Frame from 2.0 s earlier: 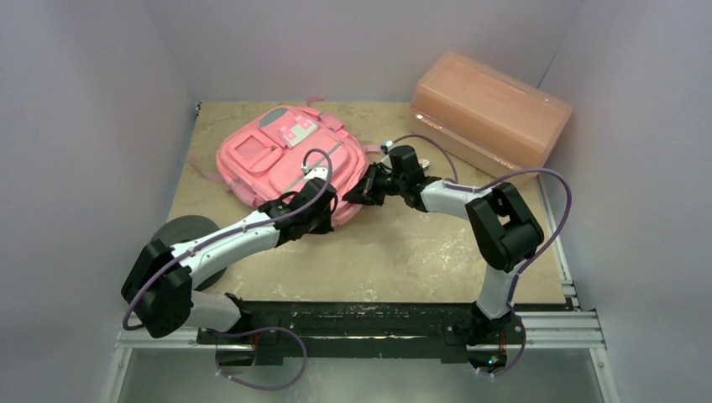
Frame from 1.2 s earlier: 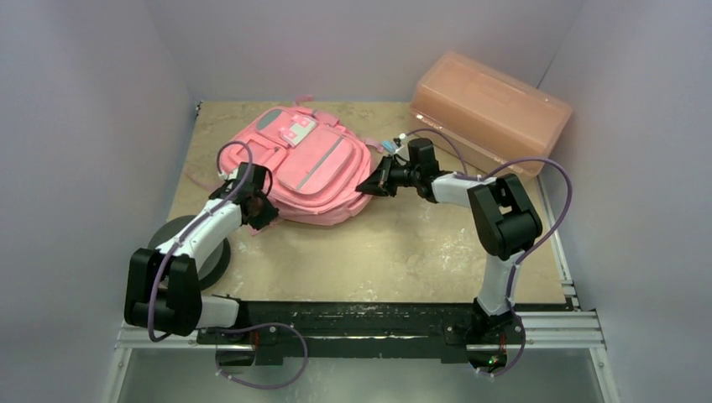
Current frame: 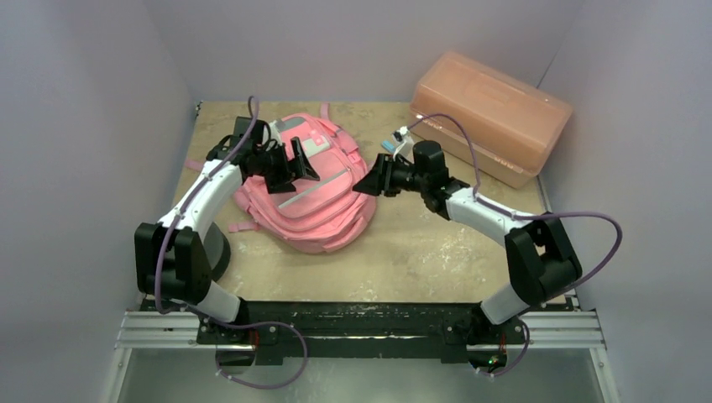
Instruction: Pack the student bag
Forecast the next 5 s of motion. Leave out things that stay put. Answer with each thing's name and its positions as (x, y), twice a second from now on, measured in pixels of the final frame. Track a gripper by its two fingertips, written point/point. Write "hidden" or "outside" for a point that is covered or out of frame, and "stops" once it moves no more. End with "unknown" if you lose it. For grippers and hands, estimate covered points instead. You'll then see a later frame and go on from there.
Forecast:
robot's left gripper: (297, 188)/(318, 178) (284, 196)/(308, 189) stops
robot's right gripper: (353, 189)/(361, 189) (349, 160)/(357, 163) (344, 160)/(348, 163) (338, 158)/(339, 160) (343, 166)/(343, 166) (348, 161)/(351, 165) (349, 163)/(354, 169) (359, 157)/(369, 153) (369, 160)/(374, 142) (352, 178)/(353, 161) (349, 175)/(349, 167)

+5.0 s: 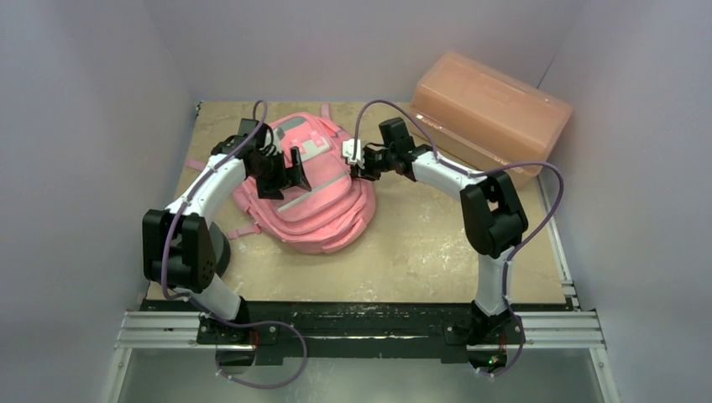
pink backpack: (303, 181) (303, 181) (303, 182) (306, 183) (308, 184) (310, 186) (310, 187) (315, 191) (318, 194) (320, 194) (313, 188)
robot's left gripper: (286, 197)/(310, 189) (286, 196)/(309, 189) (327, 200)/(342, 199) (335, 202)/(347, 195) (334, 199)/(345, 190) (269, 187)/(287, 175) (282, 216)/(292, 205) (281, 215)/(288, 206) (282, 223)/(298, 214) (315, 234)/(332, 234) (336, 230)/(343, 230)
robot's right gripper: (349, 176)/(349, 169) (352, 177)/(352, 177) (354, 177)/(354, 177) (360, 189)/(360, 189) (361, 204)/(361, 204) (360, 206)/(360, 206) (358, 211)/(359, 211) (331, 237)/(332, 236) (326, 240)/(344, 230) (358, 213)/(368, 213) (356, 209)/(363, 210)

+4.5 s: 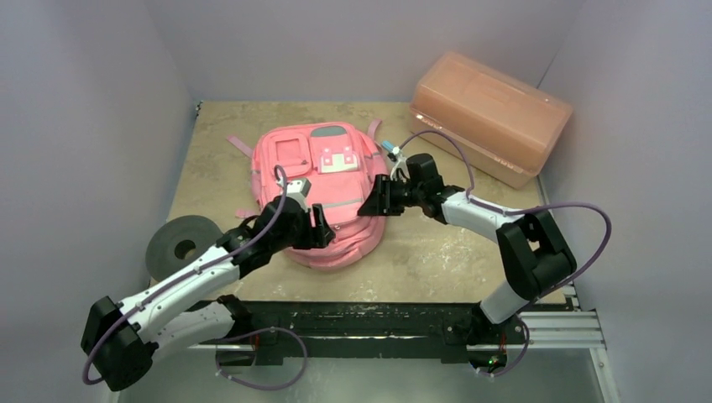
pink backpack: (320, 194) (313, 188) (306, 182) (299, 177) (297, 174) stops
robot's left gripper: (316, 234)/(333, 234) (336, 230)/(343, 230) (304, 233)/(304, 233) (271, 218)/(271, 218) (262, 213)/(267, 210) (255, 201)/(279, 196) (317, 174)/(336, 190) (314, 179)/(326, 191) (314, 181)/(324, 191) (313, 177)/(313, 177) (311, 171)/(311, 171)
robot's right gripper: (358, 213)/(368, 213) (356, 209)/(363, 210) (350, 204)/(350, 204) (341, 179)/(341, 179) (341, 174)/(342, 174) (363, 147)/(381, 146) (393, 156)/(416, 161) (387, 173)/(410, 178) (385, 178)/(407, 182) (389, 177)/(413, 180) (379, 165)/(400, 168)

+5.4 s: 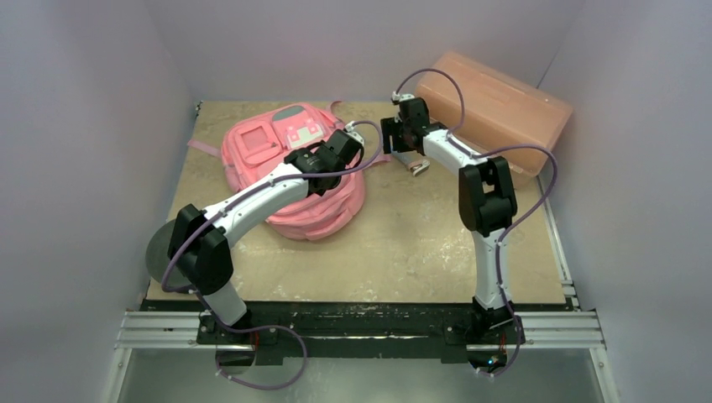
light blue highlighter: (395, 151) (394, 151) (392, 150) (374, 166) (352, 189) hidden hidden hidden hidden hidden hidden
robot's right gripper: (385, 148)/(405, 145) (397, 158)/(405, 155) (395, 158)/(400, 156) (385, 156)/(391, 155) (346, 188)/(350, 188) (337, 186)/(341, 187) (321, 176)/(322, 180) (306, 171)/(309, 181) (308, 177)/(310, 180) (353, 158)/(360, 161) (401, 159)/(421, 174)

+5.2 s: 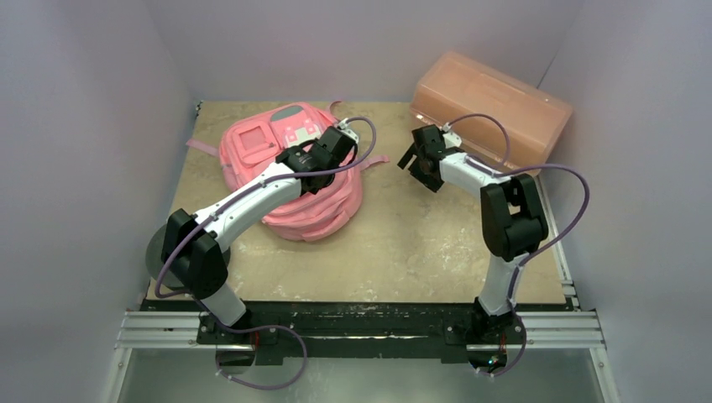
small pink and white stapler: hidden (418, 167) (418, 167) (417, 167) (408, 167) (377, 177) (346, 183) (331, 183) hidden hidden hidden
robot's right gripper: (405, 167)/(427, 183) (409, 149)/(428, 167) (413, 154)/(430, 171) (417, 156)/(428, 167) (413, 162)/(421, 168) (371, 169)/(378, 176) (340, 169)/(346, 175) (320, 173)/(326, 179) (316, 167)/(321, 174) (315, 157)/(323, 171) (317, 161)/(328, 175)

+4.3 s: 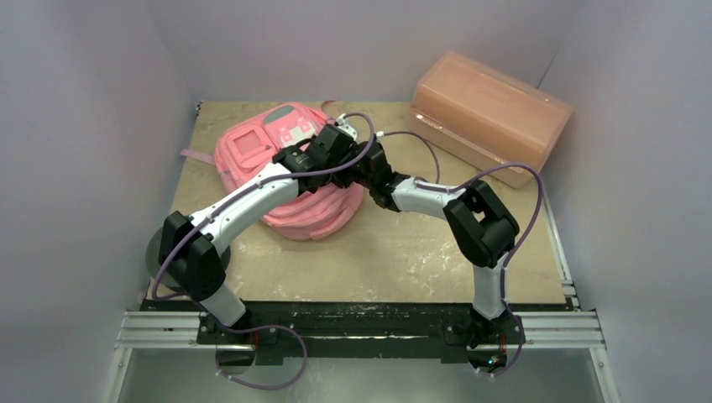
robot's left gripper: (307, 166)/(307, 166) (307, 166)/(307, 166) (308, 169)/(309, 170) (285, 159)/(305, 166) (246, 191)/(256, 180) (268, 199)/(272, 192) (264, 204)/(270, 195) (270, 205)/(273, 198) (272, 202)/(273, 200) stops
robot's right gripper: (316, 160)/(321, 168) (314, 159)/(324, 173) (332, 169)/(345, 177) (346, 178)/(364, 179) (279, 216)/(295, 212) (278, 206)/(294, 204) (274, 213)/(288, 210) (270, 213)/(284, 211) (268, 214)/(281, 214) (269, 213)/(281, 213) (273, 207)/(276, 207)

